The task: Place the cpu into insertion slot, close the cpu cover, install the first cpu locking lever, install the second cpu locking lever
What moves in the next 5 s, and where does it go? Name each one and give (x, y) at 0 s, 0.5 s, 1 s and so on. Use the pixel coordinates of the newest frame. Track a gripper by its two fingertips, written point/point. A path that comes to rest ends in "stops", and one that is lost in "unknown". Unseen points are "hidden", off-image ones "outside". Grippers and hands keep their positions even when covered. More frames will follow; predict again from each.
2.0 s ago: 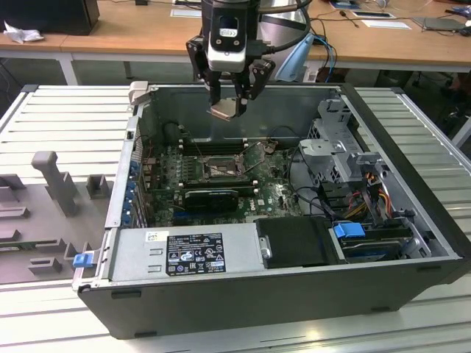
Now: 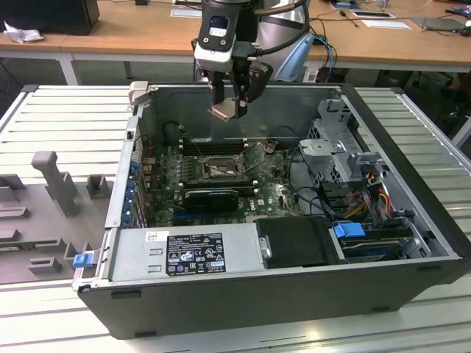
gripper: (239, 117)/(220, 105) (239, 117)/(221, 105) (239, 117)/(222, 105) (239, 118)/(223, 105) (239, 118)/(224, 105) (239, 119)/(224, 105) (238, 119)/(226, 105) (238, 120)/(227, 106) (237, 121)/(229, 106) stops

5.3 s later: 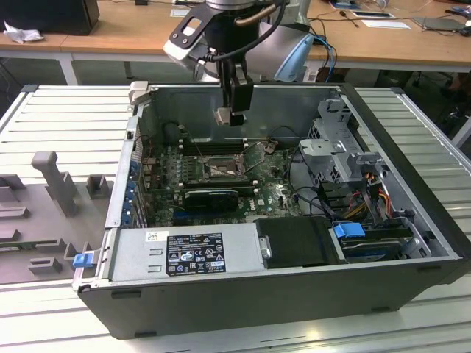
square silver CPU: (227, 115) (228, 120) (228, 122) (228, 124) (228, 126) (227, 128) (227, 129) (227, 131) (227, 132) stops
gripper: (236, 126)/(230, 110) (235, 130)/(230, 115) (235, 132)/(231, 116) (235, 133)/(231, 118) (234, 136)/(231, 120) (234, 138)/(231, 122) (234, 139)/(230, 123) (234, 140)/(230, 124) (234, 141)/(230, 126) stops

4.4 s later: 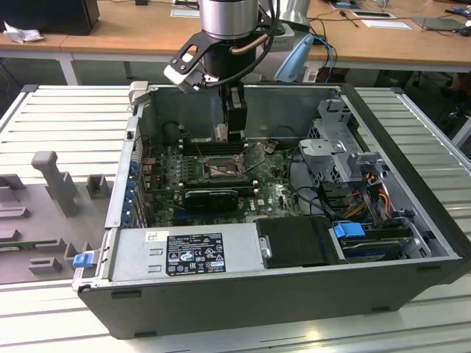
square silver CPU: (227, 132) (227, 134) (227, 136) (227, 138) (227, 140) (227, 141) (227, 143) (227, 145) (227, 146) stops
gripper: (234, 142)/(230, 126) (233, 144)/(230, 128) (233, 146)/(230, 130) (233, 148)/(230, 132) (233, 149)/(230, 133) (233, 151)/(230, 136) (233, 153)/(229, 137) (232, 154)/(229, 138) (232, 156)/(229, 140) stops

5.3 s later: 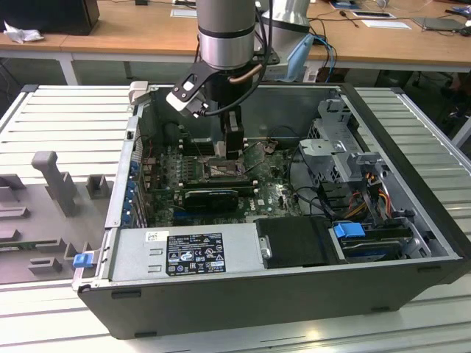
square silver CPU: (227, 150) (226, 152) (226, 153) (226, 155) (226, 157) (226, 160) (225, 163) (225, 166) stops
gripper: (232, 159)/(229, 144) (232, 161)/(229, 145) (232, 163)/(229, 147) (231, 165)/(229, 149) (231, 167)/(229, 151) (231, 170)/(229, 154) (230, 173)/(228, 157) (230, 176)/(228, 161) (229, 178)/(227, 162) (229, 174)/(227, 159) (227, 173)/(225, 158)

